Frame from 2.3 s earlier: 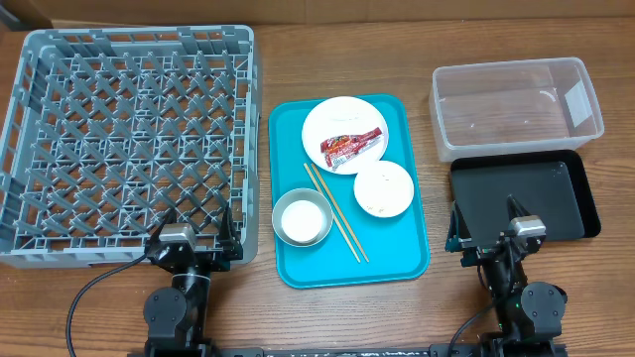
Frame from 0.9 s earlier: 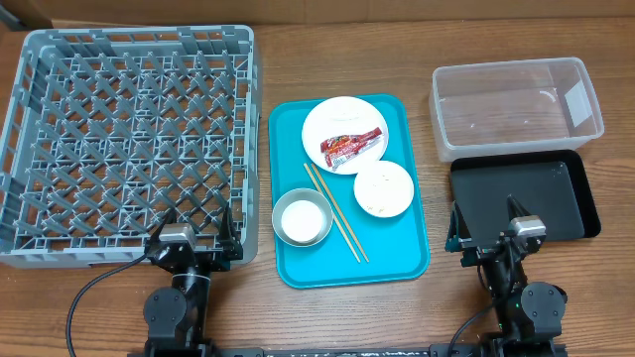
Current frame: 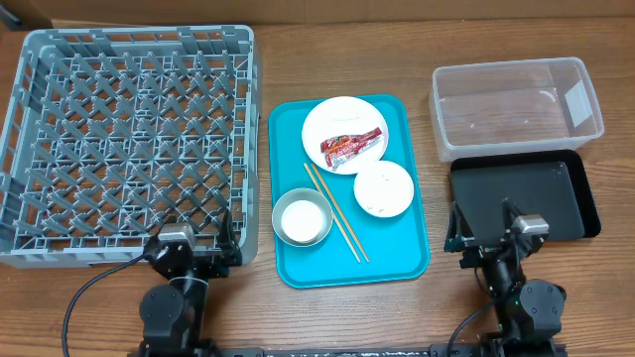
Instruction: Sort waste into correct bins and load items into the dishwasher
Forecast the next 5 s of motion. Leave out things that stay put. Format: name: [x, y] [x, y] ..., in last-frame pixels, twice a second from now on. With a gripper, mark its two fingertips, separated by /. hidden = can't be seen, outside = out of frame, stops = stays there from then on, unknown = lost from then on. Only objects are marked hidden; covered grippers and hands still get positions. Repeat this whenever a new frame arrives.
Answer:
red wrapper: [350, 146] [350, 146] [350, 146] [350, 146] [345, 145] [340, 145] [350, 136] [421, 90] [467, 85] [475, 130] [475, 130]
robot's left gripper: [176, 219]/[226, 214] [166, 204]/[220, 196] [170, 193]/[224, 184] [173, 190]/[227, 181] stops
robot's right gripper: [455, 204]/[502, 202] [453, 174]/[502, 178] [421, 109]/[463, 118] [337, 122]/[380, 129] [329, 133]/[368, 145] [331, 135]/[357, 145] [338, 142]/[348, 146] [376, 105]/[376, 105] [488, 80]/[506, 91] [405, 70]/[433, 80] [368, 67]/[409, 70]

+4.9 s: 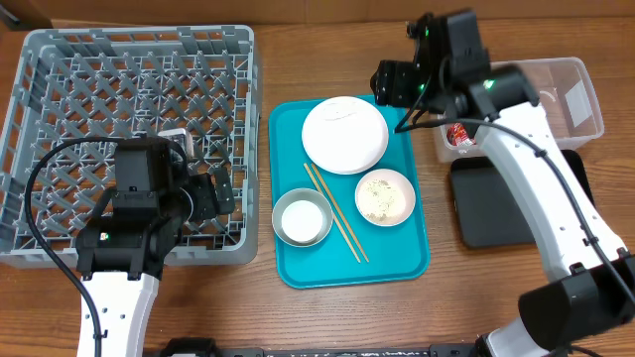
crumpled white napkin: [343, 112] [343, 112] [343, 112] hidden hidden hidden [482, 117] [492, 142] hidden hidden [492, 142]
white plate: [345, 135] [345, 135] [345, 135] [345, 135] [348, 140] [353, 146] stops
robot's right gripper: [373, 82]/[411, 86] [341, 70]/[375, 74] [330, 101]/[357, 113] [332, 104]/[356, 117] [355, 130]/[355, 130] [418, 92]/[418, 92] [485, 106]/[498, 110] [493, 125]/[515, 133] [397, 192]/[417, 190] [355, 205]/[371, 201] [357, 215]/[371, 213]

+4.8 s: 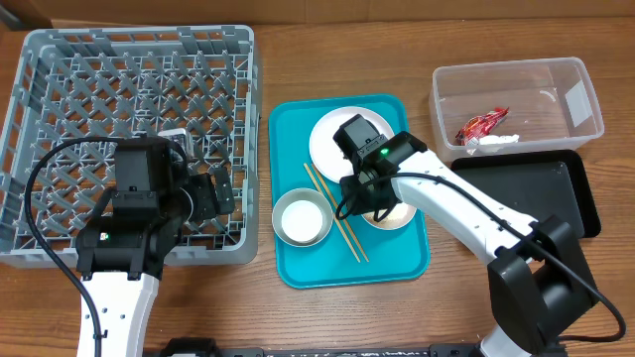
small pinkish-white bowl: [387, 200] [387, 200] [396, 209] [410, 208] [457, 183] [486, 174] [513, 169] [537, 166] [533, 170] [460, 174] [396, 138]
white rice: [384, 203] [384, 203] [394, 212] [408, 211] [459, 190] [490, 185] [499, 199] [507, 209] [513, 208] stops
robot's right gripper: [355, 205]/[368, 202] [361, 215]/[366, 214] [369, 215]/[370, 215] [383, 206]/[383, 206] [437, 165]/[437, 165] [482, 161]/[482, 161] [511, 164]/[511, 164] [555, 160]/[555, 160] [557, 160]/[557, 160] [468, 170]/[468, 170] [381, 144]/[381, 144]

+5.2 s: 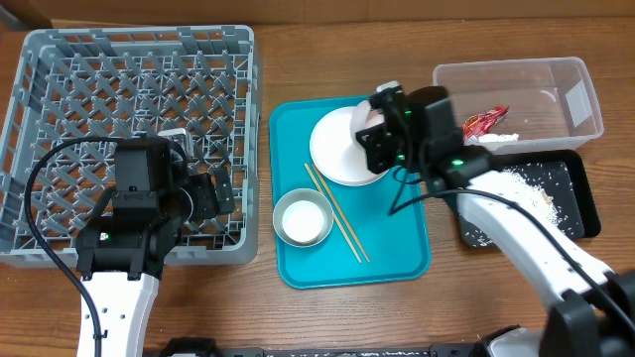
small pinkish-white bowl: [370, 124] [366, 135] [362, 144] stops
white cup: [302, 220] [302, 220] [302, 220] [302, 220] [304, 219] [312, 209] [311, 172] [308, 142] [303, 139] [298, 135] [297, 129]
robot's left gripper: [174, 189]/[227, 180] [174, 189]/[227, 180] [174, 189]/[227, 180] [174, 189]/[227, 180] [174, 189]/[227, 180] [174, 190]/[227, 180] [236, 155]/[276, 150] [299, 145]/[304, 149] [303, 145]/[300, 153] [307, 133]/[307, 141] [309, 131]/[310, 134]
robot's right gripper: [358, 136]/[358, 136] [344, 156]/[353, 153] [343, 165]/[359, 160] [322, 208]/[337, 204] [322, 217]/[327, 216] [335, 199]/[335, 199] [339, 147]/[340, 147] [324, 136]/[324, 136] [320, 133]/[320, 133] [316, 133]/[316, 133] [315, 126]/[315, 126]

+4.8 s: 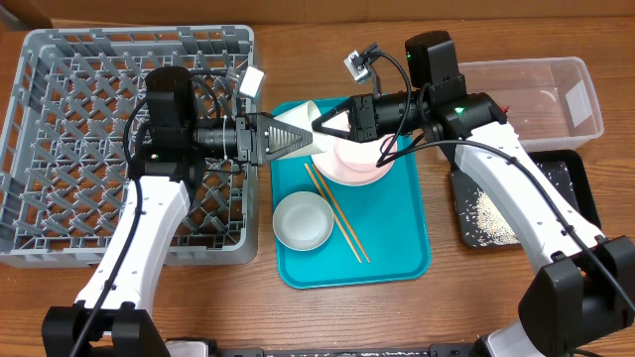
white cup: [297, 131] [297, 126] [290, 110] [228, 138] hidden [163, 197] [165, 196] [168, 203] [168, 203] [166, 199] hidden
robot's left gripper: [309, 134]/[311, 138] [309, 130]/[311, 132] [291, 115]/[302, 116] [213, 154]/[234, 143] [138, 196]/[169, 179] [146, 205]/[175, 190] [146, 206]/[180, 188] [137, 200]/[180, 177] [178, 195]/[182, 194] [167, 194]/[170, 192] [146, 186]/[166, 177]
robot's right gripper: [315, 127]/[315, 127] [315, 125]/[316, 125] [336, 135]/[339, 136] [406, 156]/[406, 156] [430, 158]/[430, 158] stops

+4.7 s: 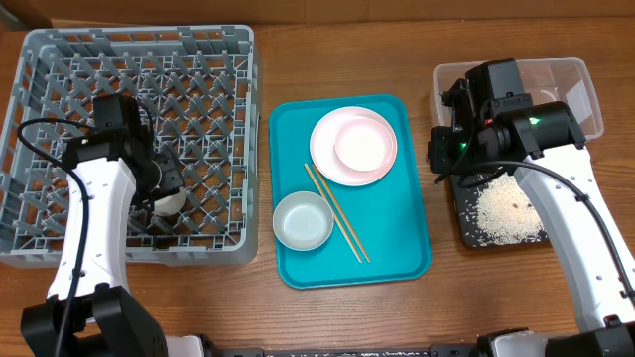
grey bowl: [303, 220] [303, 220] [303, 220] [303, 220] [303, 220] [302, 220] [302, 219] [302, 218] [299, 211] [267, 165] [214, 104]
robot's left gripper: [158, 192]/[171, 187] [146, 170]/[168, 162] [237, 180]/[261, 180] [257, 176]/[302, 186] [294, 174]/[334, 186] [319, 221]/[347, 233] [325, 229]/[336, 234] [327, 231]/[327, 231] [324, 234]/[324, 234] [294, 165]/[294, 165] [217, 103]/[217, 103]
robot's right gripper: [429, 159]/[434, 159] [438, 158]/[446, 160] [482, 164]/[498, 171] [486, 164]/[512, 176] stops

